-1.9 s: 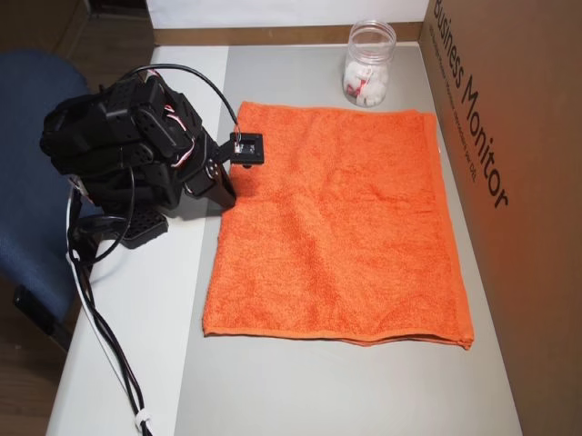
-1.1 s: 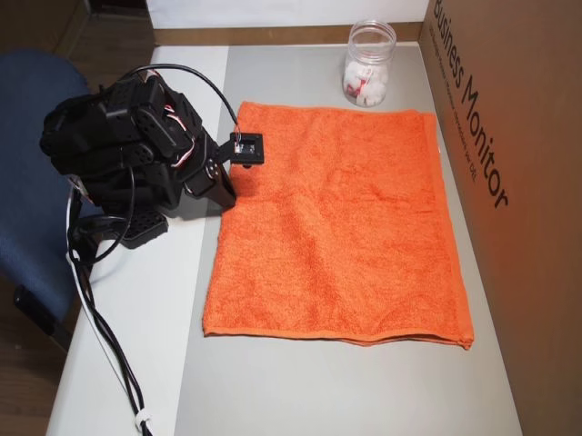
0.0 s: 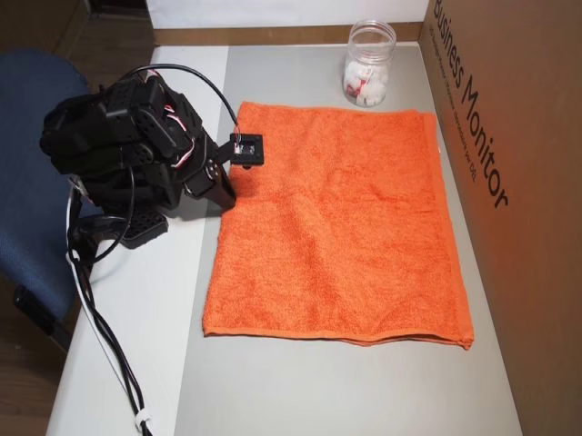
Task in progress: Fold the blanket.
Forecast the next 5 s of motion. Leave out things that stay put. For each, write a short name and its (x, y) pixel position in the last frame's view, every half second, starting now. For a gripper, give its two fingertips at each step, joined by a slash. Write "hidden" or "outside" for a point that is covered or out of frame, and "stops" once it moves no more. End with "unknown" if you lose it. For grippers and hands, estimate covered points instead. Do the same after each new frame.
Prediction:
black robot gripper: (232, 207)/(233, 202) (230, 200)/(231, 194) (242, 175)/(242, 171) (245, 120)/(243, 117) (241, 98)/(231, 97) (235, 84)/(216, 86) (239, 90)/(218, 92) (245, 101)/(225, 102) (249, 106)/(230, 105) (252, 110)/(234, 107) (255, 114)/(238, 108)

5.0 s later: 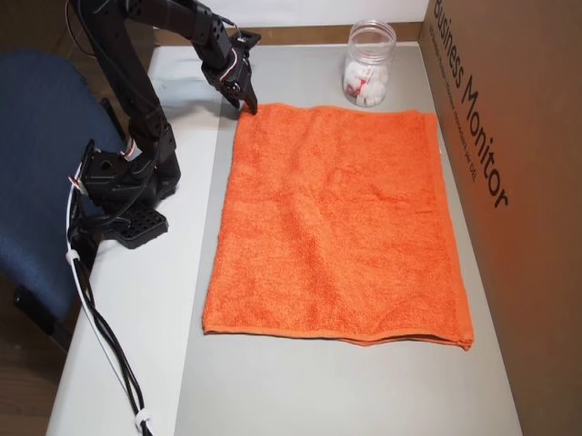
orange towel: (336, 225) (333, 223) (331, 222) (328, 219) (323, 216) (323, 216) (326, 219) (333, 225) (341, 232) (349, 239) (356, 246)
black robot gripper: (255, 114)/(238, 108) (249, 112)/(242, 108) (246, 106)/(242, 102) (241, 93)/(237, 89) (239, 84)/(236, 80) (250, 88)/(248, 84) (275, 95)/(274, 91) (312, 109)/(311, 104) (355, 119)/(354, 113) (390, 149)/(389, 143) (419, 199)/(419, 193)

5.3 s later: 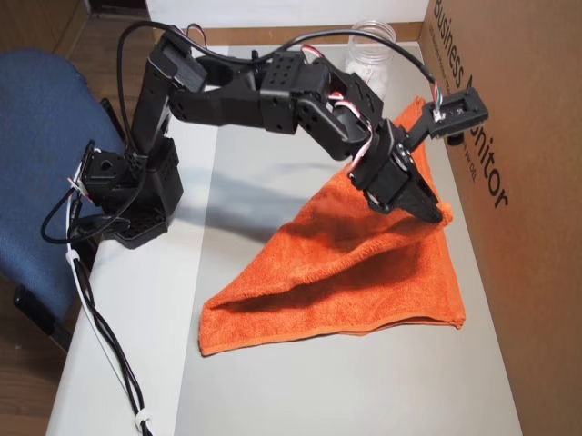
black robot gripper: (441, 222)/(441, 214) (449, 251)/(448, 243) (451, 284)/(449, 272) (449, 312)/(441, 283) (460, 299)/(450, 263) (445, 267)/(441, 227) (372, 264)/(388, 217) (304, 264)/(332, 215) (249, 288)/(278, 252) (219, 297)/(244, 281) (206, 290)/(227, 291)

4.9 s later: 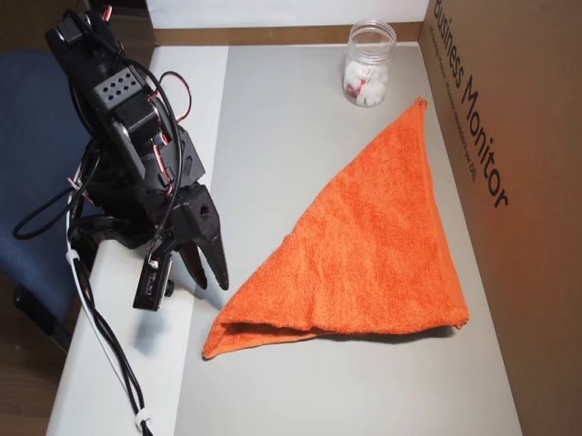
orange towel: (363, 255) (363, 255) (363, 255) (363, 256) (364, 256) (364, 256) (358, 258) (340, 267) (330, 276) (336, 270) (346, 256)
black robot gripper: (205, 288)/(226, 289) (209, 298)/(232, 301) (211, 314)/(231, 323) (213, 333)/(233, 348) (214, 335)/(239, 348) (211, 323)/(241, 328) (214, 328)/(229, 334) (193, 340)/(207, 348) (186, 345)/(202, 353) (216, 298)/(232, 299) (269, 216)/(283, 208)

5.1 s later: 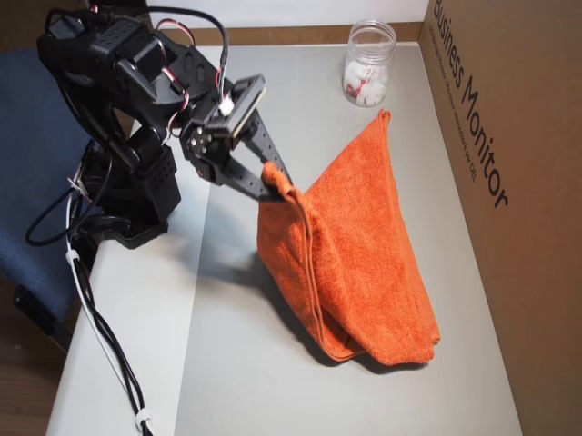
orange towel: (347, 253) (353, 238) (359, 223) (362, 217) (361, 224) (362, 221) (366, 208) stops
black robot gripper: (280, 200)/(293, 190) (324, 154)/(331, 145) (368, 108)/(370, 100) (393, 87)/(391, 80) (390, 103)/(388, 97) (390, 107)/(387, 100) (386, 98)/(382, 92) (383, 96)/(377, 89) (369, 106)/(361, 97) (357, 113)/(350, 104) (368, 108)/(361, 96)

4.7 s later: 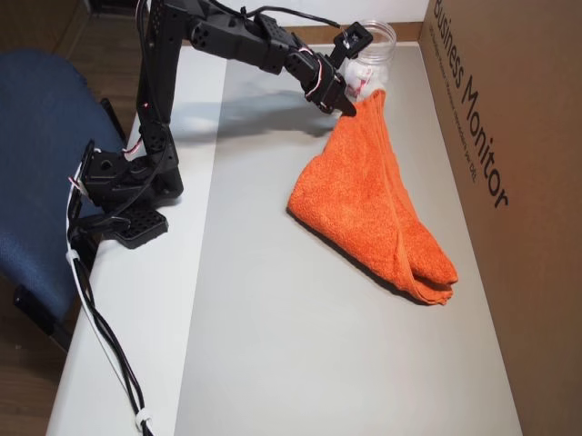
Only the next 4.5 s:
black robot gripper: (356, 114)/(349, 106) (377, 103)/(369, 89) (398, 92)/(388, 73) (363, 122)/(362, 113) (332, 130)/(332, 124) (288, 152)/(289, 146) (272, 163)/(273, 158) (269, 172)/(271, 167) (267, 189)/(268, 183) (255, 203)/(256, 197)

